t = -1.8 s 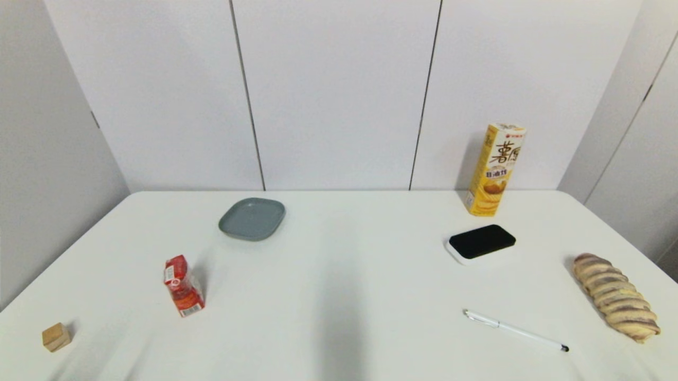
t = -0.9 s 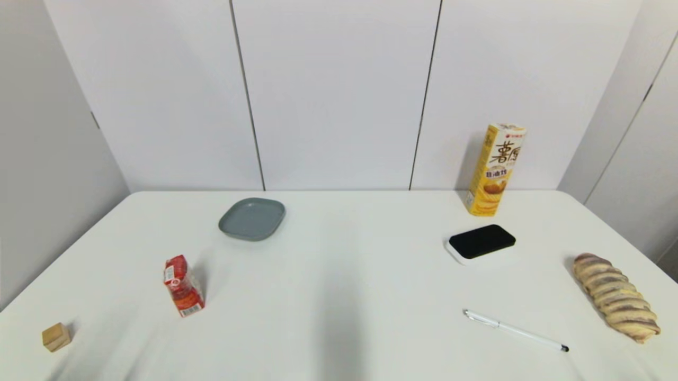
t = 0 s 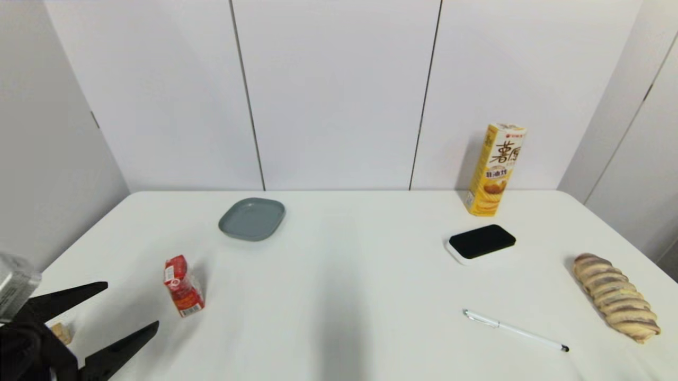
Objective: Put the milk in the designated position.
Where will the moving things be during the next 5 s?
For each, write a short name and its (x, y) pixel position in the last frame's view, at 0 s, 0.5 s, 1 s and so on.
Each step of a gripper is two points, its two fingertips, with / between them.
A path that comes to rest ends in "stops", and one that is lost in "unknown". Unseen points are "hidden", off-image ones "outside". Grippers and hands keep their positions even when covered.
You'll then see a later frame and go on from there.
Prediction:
small red milk carton: (184, 287) (184, 287) (184, 287) (184, 286) (182, 285) (177, 287) (178, 231) (231, 177) (285, 174) (301, 185) (304, 196)
robot's left gripper: (107, 287)/(159, 322) (120, 269)/(172, 286) (150, 288)/(196, 306) (155, 280)/(201, 296) (169, 279)/(197, 288) (177, 290)/(186, 293) (176, 247)/(185, 249) (230, 171)/(240, 173) (290, 174)/(298, 176) (299, 194)/(307, 196) (299, 200)/(306, 202)

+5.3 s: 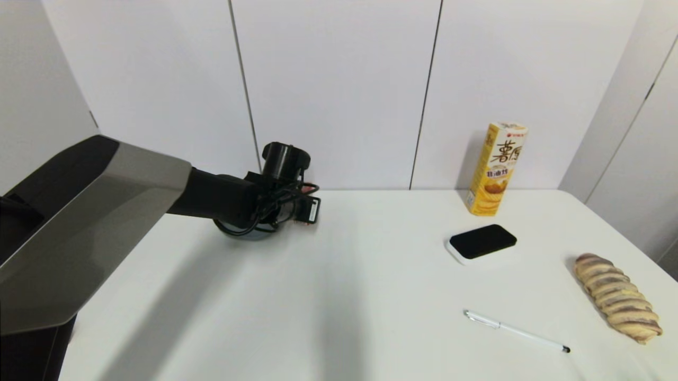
robot's left gripper: (298, 204)/(305, 206) (300, 199)/(308, 200) (294, 197)/(318, 203) (285, 190)/(320, 197) (261, 193)/(306, 203) (176, 181)/(235, 191) (12, 219)/(100, 225) outside/(38, 304) outside/(46, 369) outside outside

